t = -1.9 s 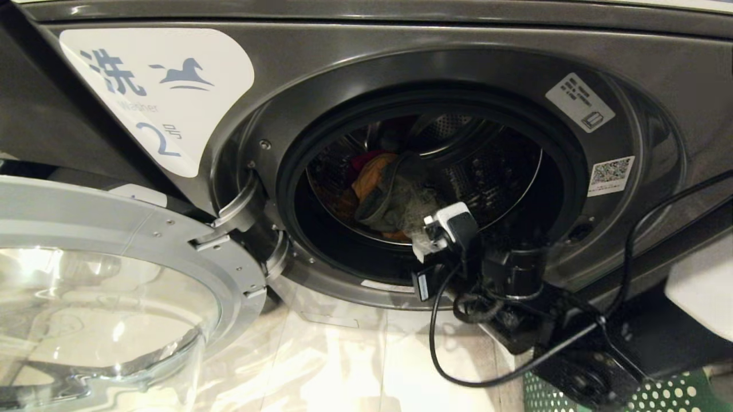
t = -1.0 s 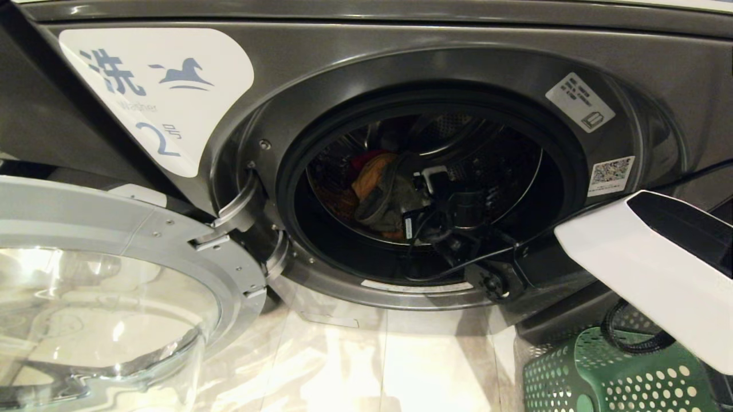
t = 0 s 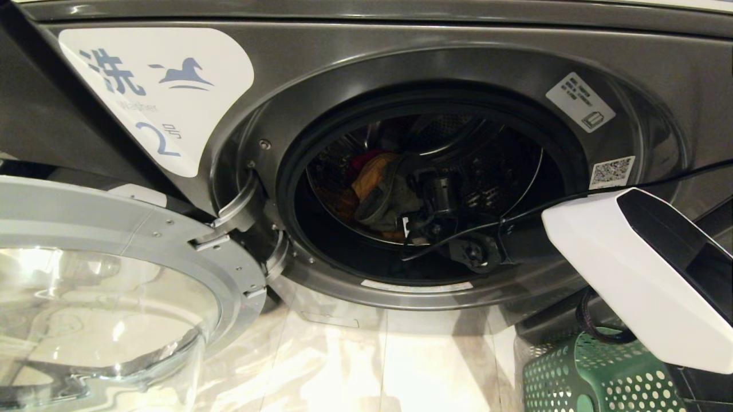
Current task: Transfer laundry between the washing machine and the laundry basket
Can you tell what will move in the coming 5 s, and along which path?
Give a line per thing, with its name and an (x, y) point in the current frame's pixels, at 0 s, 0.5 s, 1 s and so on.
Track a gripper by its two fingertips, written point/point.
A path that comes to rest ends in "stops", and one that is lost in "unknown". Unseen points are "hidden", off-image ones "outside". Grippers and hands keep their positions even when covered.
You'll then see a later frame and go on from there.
faded grey denim garment: (395, 198) (395, 198) (395, 198) (395, 198) (395, 198) (395, 198) (395, 198) (396, 197) (402, 199) (422, 222) (454, 262)
right gripper: (399, 207)/(423, 193) (396, 208)/(417, 192) (389, 206)/(420, 195) (390, 209)/(424, 202) (394, 214)/(424, 208) (399, 218)/(422, 213) (404, 216)/(412, 214) (404, 209)/(412, 206) (411, 206)/(419, 204) (443, 228)/(453, 224) (498, 268)/(507, 262)

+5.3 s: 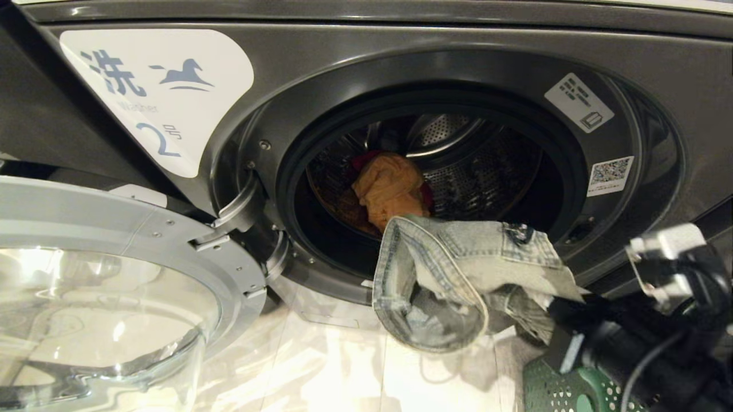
faded grey denim garment: (472, 284) (533, 318) (580, 348) (602, 350) (591, 360) (550, 352) (509, 343) (469, 341) (455, 340) (455, 340) (474, 341)
yellow garment: (387, 193) (385, 195) (376, 198) (277, 211) (189, 240) (190, 240) (192, 240) (192, 240) (192, 240) (192, 240) (222, 229)
right gripper: (527, 290)/(536, 282) (637, 346)/(642, 336) (732, 395)/(732, 383) (732, 403)/(732, 391) (727, 399)/(732, 388) (647, 366)/(654, 355) (567, 332)/(575, 321) (522, 306)/(566, 275) (528, 314)/(589, 282) (575, 348)/(634, 313) (595, 350)/(660, 306)

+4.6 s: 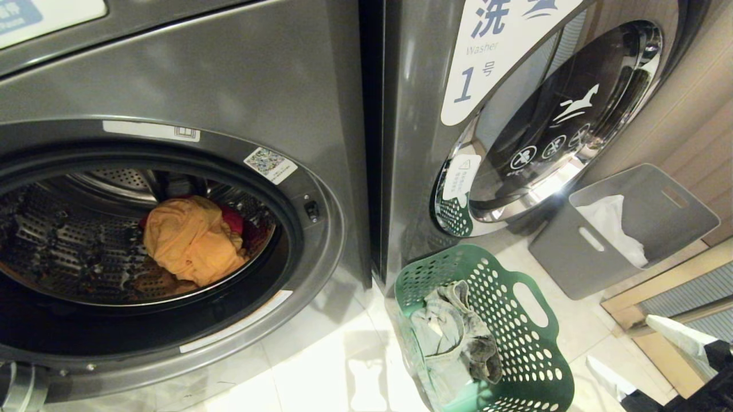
faded grey denim garment: (455, 340) (483, 343) (558, 371) hidden hidden hidden hidden hidden hidden hidden hidden
yellow garment: (192, 240) (234, 225) (334, 201) (370, 202) (406, 203) (440, 204) stops
right gripper: (588, 357)/(647, 318) (597, 349)/(662, 304) (594, 348)/(661, 304) (562, 346)/(624, 302) (530, 343)/(587, 300) (497, 338)/(549, 295) (466, 296)/(511, 263) (434, 255)/(473, 231) (428, 233)/(467, 215) (424, 212)/(463, 199) (429, 214)/(465, 203)

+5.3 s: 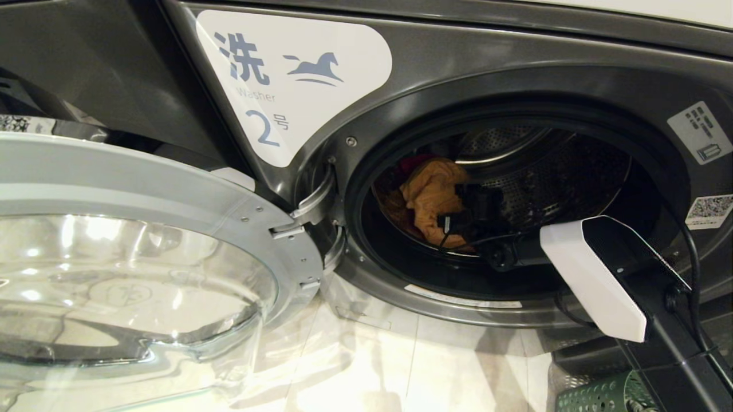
yellow garment: (440, 204) (440, 204) (440, 204) (440, 204) (440, 203) (440, 201) (442, 198) (448, 203) (476, 218) (538, 241) (589, 259)
right gripper: (432, 216)/(467, 206) (433, 220)/(466, 210) (436, 223)/(460, 215) (441, 223)/(455, 218) (443, 220)/(451, 217) (445, 209)/(453, 206) (451, 201)/(459, 197) (463, 208)/(471, 204) (501, 220)/(511, 215) (576, 230)/(586, 225) (647, 231)/(653, 224)

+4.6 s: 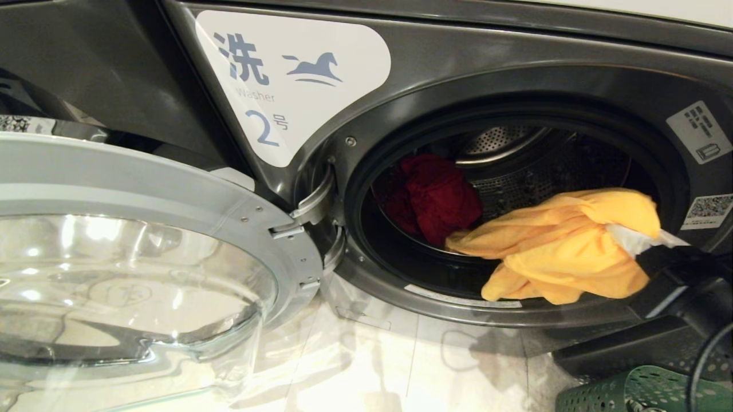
faded grey denim garment: hidden hidden hidden hidden hidden (504, 353) (458, 340) (447, 339) stops
yellow garment: (564, 245) (596, 263) (628, 281) (640, 293) (638, 299) (636, 306) (632, 273) (573, 280) (511, 312) (485, 334) (460, 353)
right gripper: (604, 229)/(613, 223) (657, 231)/(663, 224) (711, 234)/(713, 225) (732, 237)/(732, 228) (732, 241)/(732, 232) (732, 245)/(732, 235) (732, 219)/(732, 210) (646, 249)/(653, 240) (557, 291)/(569, 282) (516, 312)/(526, 303) (517, 317)/(563, 292)

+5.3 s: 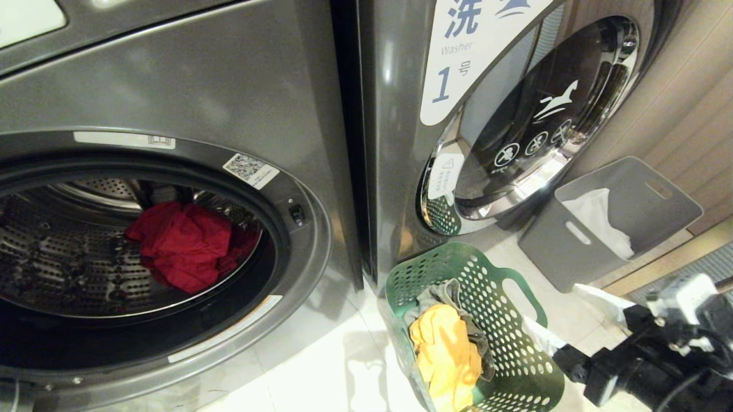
faded grey denim garment: (447, 339) (447, 339) (447, 339) (446, 339) (455, 340) (523, 358) hidden hidden hidden hidden hidden
yellow garment: (446, 357) (446, 357) (446, 357) (445, 357) (453, 359) (519, 374) hidden hidden hidden hidden hidden
right gripper: (522, 319)/(574, 285) (554, 359)/(606, 294) (564, 360)/(623, 291) (569, 368)/(627, 295) (575, 374)/(630, 300) (573, 374)/(630, 300) (568, 368)/(626, 301) (563, 361)/(622, 302) (565, 348)/(627, 303) (586, 319)/(658, 301) (582, 318)/(653, 306)

